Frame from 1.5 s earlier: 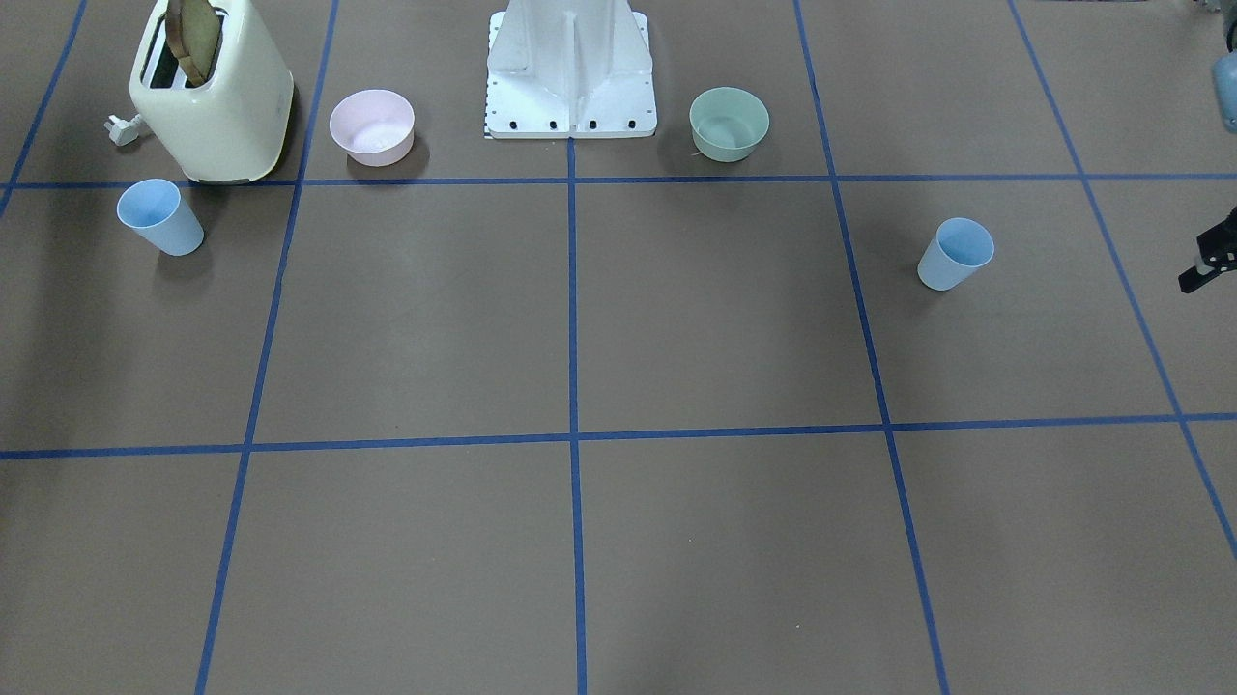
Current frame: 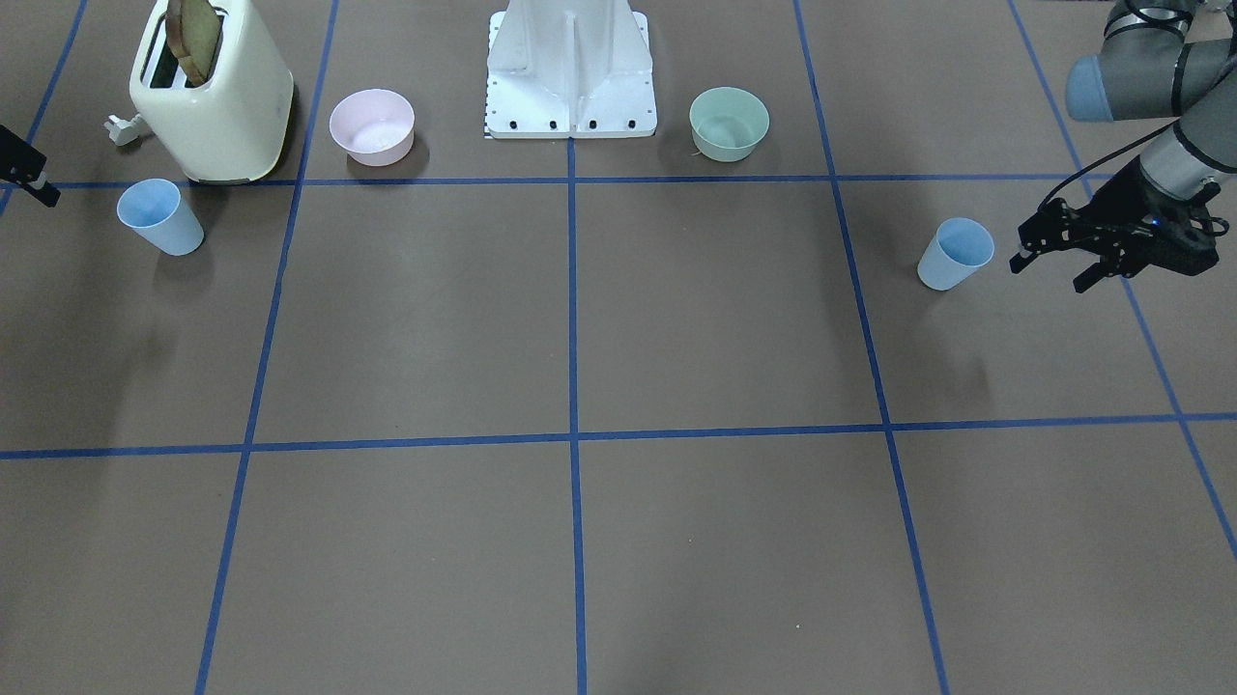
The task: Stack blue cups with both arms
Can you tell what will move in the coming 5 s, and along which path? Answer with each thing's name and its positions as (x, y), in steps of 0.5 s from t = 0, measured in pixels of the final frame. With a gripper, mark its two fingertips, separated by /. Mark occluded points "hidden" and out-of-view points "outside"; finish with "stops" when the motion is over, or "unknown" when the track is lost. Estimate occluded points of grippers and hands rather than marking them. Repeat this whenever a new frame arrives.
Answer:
light blue cup: (955, 253) (955, 253) (955, 253) (955, 253) (955, 253) (955, 253) (951, 251) (944, 247) (919, 242) (889, 242) (860, 247)
robot's left gripper: (1082, 290)/(1022, 272) (1051, 270)/(993, 252) (1042, 260)/(984, 243) (1031, 262)/(973, 245) (1022, 263)/(967, 246) (1002, 267)/(973, 257) (983, 266)/(981, 265) (967, 258)/(966, 258) (938, 252)/(936, 252) (929, 254)/(928, 254) (913, 262)/(912, 261)
robot's right gripper: (47, 205)/outside (49, 207)/outside (49, 208)/outside (48, 212)/outside (48, 214)/outside (48, 216)/outside (48, 217)/outside (50, 219)/outside (80, 227)/(8, 235) (99, 219)/(28, 231) (106, 217)/(37, 231)

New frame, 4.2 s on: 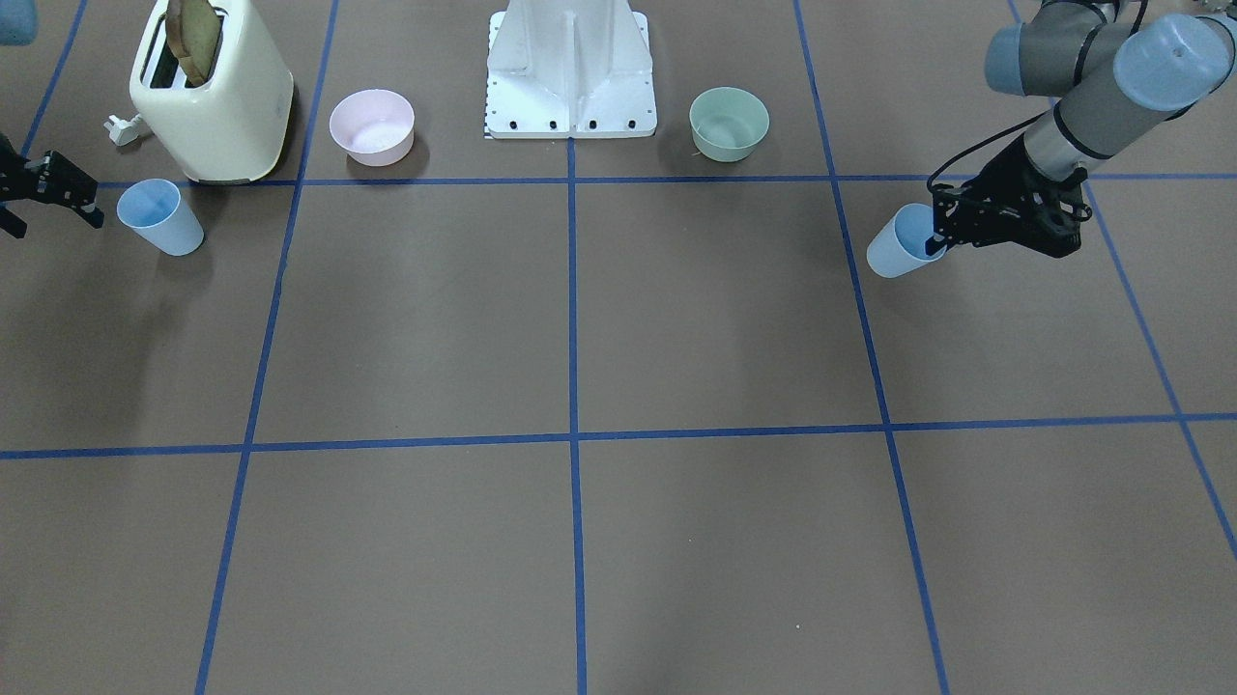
light blue cup: (906, 239) (877, 244) (848, 249) (808, 249) (740, 237) (672, 224) (649, 222) (626, 229) (601, 238) (588, 255) (578, 273)
light blue cup: (160, 216) (160, 216) (160, 216) (160, 216) (160, 216) (160, 216) (157, 219) (160, 229) (166, 240) (158, 272) (149, 308)
robot's left gripper: (933, 252)/(931, 252) (928, 256)/(926, 255) (889, 266)/(887, 266) (781, 259)/(779, 259) (709, 235)/(707, 235) (690, 229)/(689, 229) (681, 228)/(679, 228) (655, 231)/(653, 231) (626, 242)/(624, 242) (611, 261)/(609, 261) (608, 273)/(606, 273)
robot's right gripper: (93, 225)/(21, 235) (101, 218)/(31, 230) (106, 217)/(38, 232) (116, 213)/(49, 230) (130, 208)/(65, 226) (147, 208)/(85, 224) (126, 225)/(115, 228) (125, 227)/(123, 227) (131, 255)/(129, 255) (106, 293)/(103, 294) (105, 320)/(102, 321)

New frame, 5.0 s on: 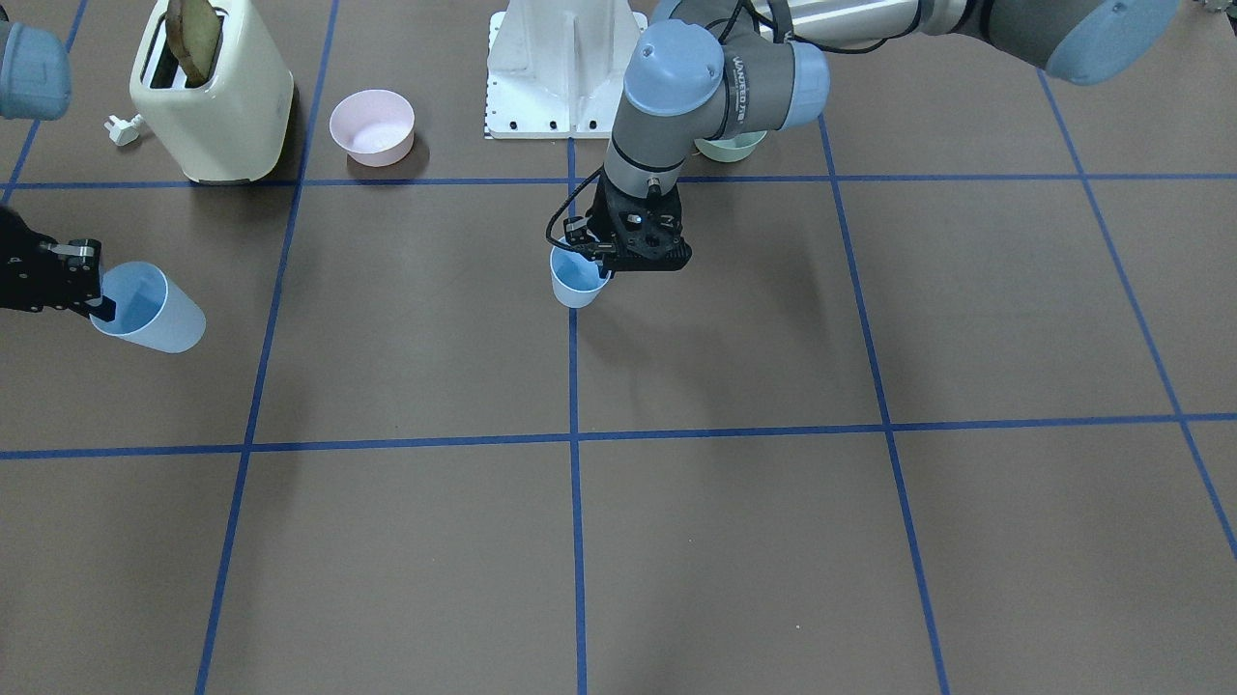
light blue cup: (149, 309) (150, 316) (151, 322) (151, 322) (151, 322) (191, 331) (233, 340) (325, 325) (431, 303) (537, 281) (563, 273)
robot's left gripper: (608, 273)/(606, 273) (608, 281)/(606, 281) (596, 279)/(594, 279) (595, 280)/(593, 280) (601, 282)/(593, 282) (613, 276)/(571, 274) (719, 276)/(649, 266) (943, 317)/(871, 298) (1141, 351)/(1064, 328) (1218, 359)/(1137, 334) (1222, 359)/(1141, 334)
robot's right gripper: (105, 321)/(102, 322) (107, 333)/(104, 334) (104, 336)/(100, 337) (104, 336)/(100, 337) (103, 337)/(100, 337) (105, 338)/(102, 339) (177, 354)/(173, 354) (325, 341)/(322, 342) (448, 310)/(445, 310) (516, 281)/(513, 281) (537, 267)/(534, 267)

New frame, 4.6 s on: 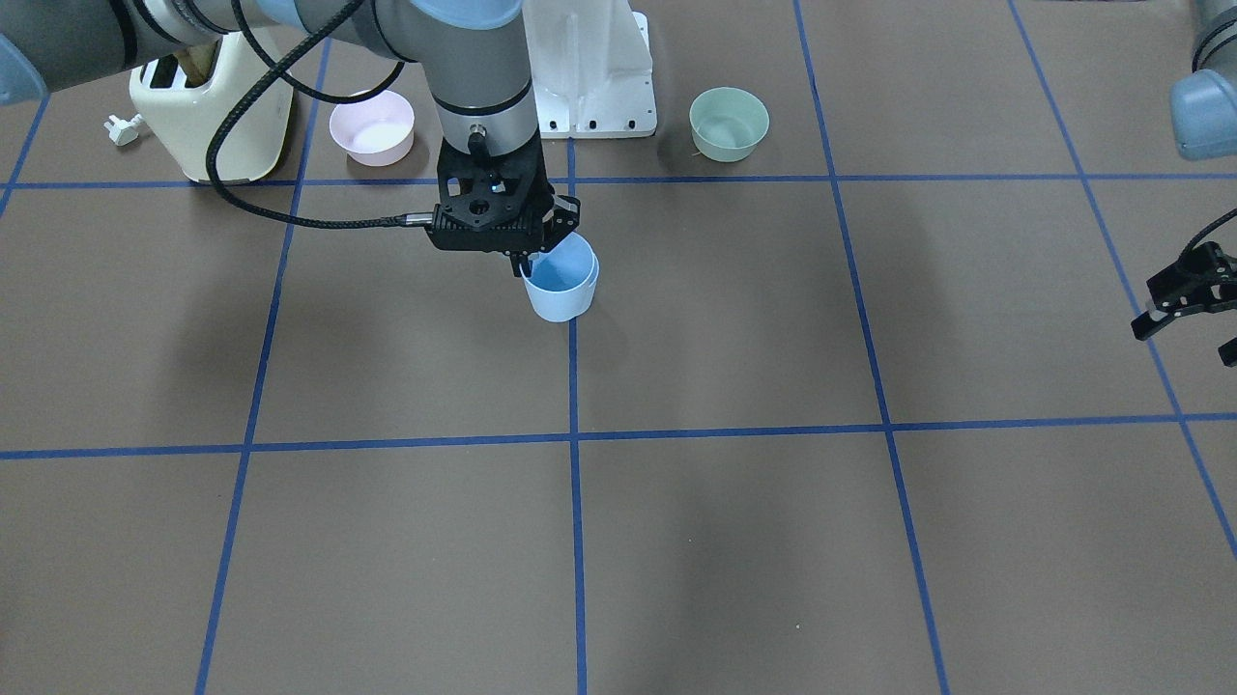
light blue cup: (560, 276) (564, 272) (566, 267) (566, 258) (566, 248) (567, 245) (568, 243) (568, 242) (569, 243) (570, 248) (569, 262)
robot's right gripper: (524, 276)/(521, 276) (535, 269)/(532, 269) (535, 265)/(532, 265) (541, 255)/(539, 255) (535, 245)/(532, 245) (534, 240)/(531, 241) (538, 239)/(535, 239) (539, 238)/(536, 239) (538, 240)/(535, 240) (540, 244)/(538, 244) (546, 248)/(526, 249)

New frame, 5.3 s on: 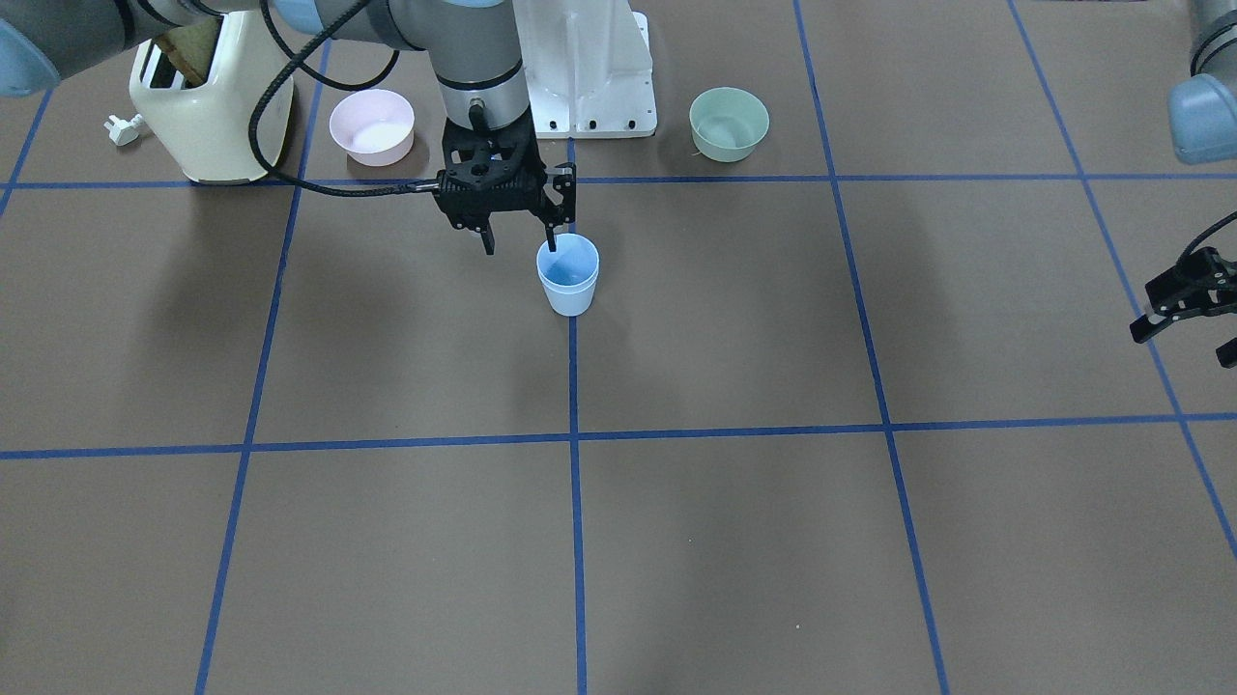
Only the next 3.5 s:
robot's left gripper: (1219, 360)/(1139, 337) (1219, 358)/(1139, 335) (1231, 349)/(1153, 326) outside/(1229, 286) outside outside stops
robot's right gripper: (546, 252)/(491, 256) (405, 292)/(311, 301) (138, 325)/(29, 343) outside outside outside outside outside

